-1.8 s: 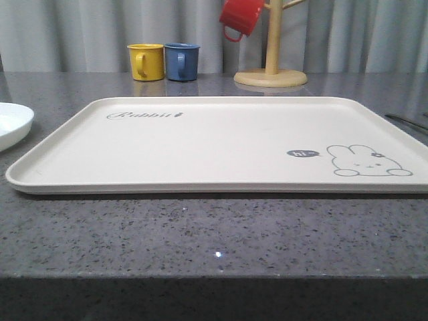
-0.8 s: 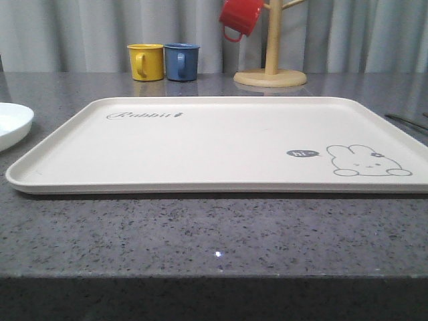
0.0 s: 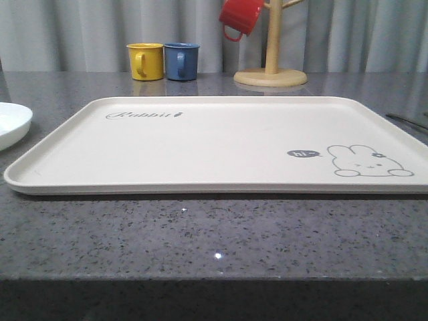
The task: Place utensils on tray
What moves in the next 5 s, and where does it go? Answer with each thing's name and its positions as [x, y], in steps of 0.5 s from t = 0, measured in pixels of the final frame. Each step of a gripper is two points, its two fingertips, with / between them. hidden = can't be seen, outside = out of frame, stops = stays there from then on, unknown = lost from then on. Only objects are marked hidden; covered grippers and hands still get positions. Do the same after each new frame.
white plate: [12, 125] [12, 125] [12, 125] [12, 125] [12, 125] [12, 125] [8, 123] [7, 85] [46, 32] [123, 68] [149, 118]
left gripper: outside outside outside outside outside outside outside outside outside [172, 66]/[160, 56] [204, 123]/[189, 112]

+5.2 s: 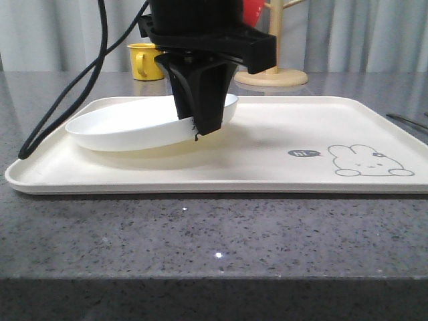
white plate: [151, 124] [155, 125] [157, 132] stops
left gripper: [209, 132]/[193, 122] [215, 136]/[197, 124] [169, 82]/[147, 77] [72, 55]/[58, 54] outside outside outside outside outside outside outside
right gripper: outside outside outside outside outside outside outside outside outside [423, 125]/[427, 125] [426, 133]/[427, 134]

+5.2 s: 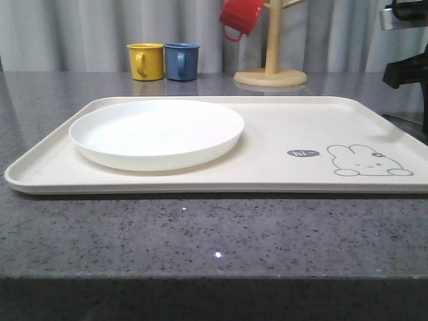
metal fork: [408, 122] [355, 119] [302, 117] [279, 130] [277, 144] stops
pair of metal chopsticks: hidden hidden [425, 115] [425, 115] [425, 115] [425, 115] [425, 115] [425, 115] [426, 115] [413, 115] [378, 115]
right gripper: [427, 136]/[427, 138] [359, 126]/[364, 126] [291, 115]/[300, 115] [265, 124]/[275, 124] [264, 129]/[283, 130] [298, 87]/[330, 88] [353, 41]/[383, 41] outside outside outside outside

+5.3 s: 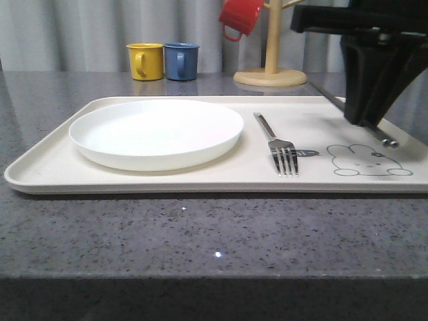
pair of metal chopsticks: [355, 116] [325, 136] [323, 139] [324, 145] stops
right gripper: [353, 123]/[369, 126] [321, 143]/[338, 146] [319, 146]/[335, 149] [323, 127]/[343, 129] [329, 90]/[356, 90] outside outside outside outside outside [396, 71]/[408, 73]

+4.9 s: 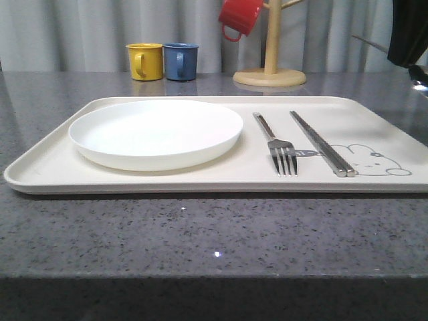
metal spoon: [406, 66] [409, 109] [389, 142] [385, 146] stops
right gripper: [395, 64]/[407, 66] [397, 105]/[411, 109] [373, 135]/[385, 137] [364, 126]/[384, 129] [358, 120]/[384, 123] outside outside outside outside outside outside

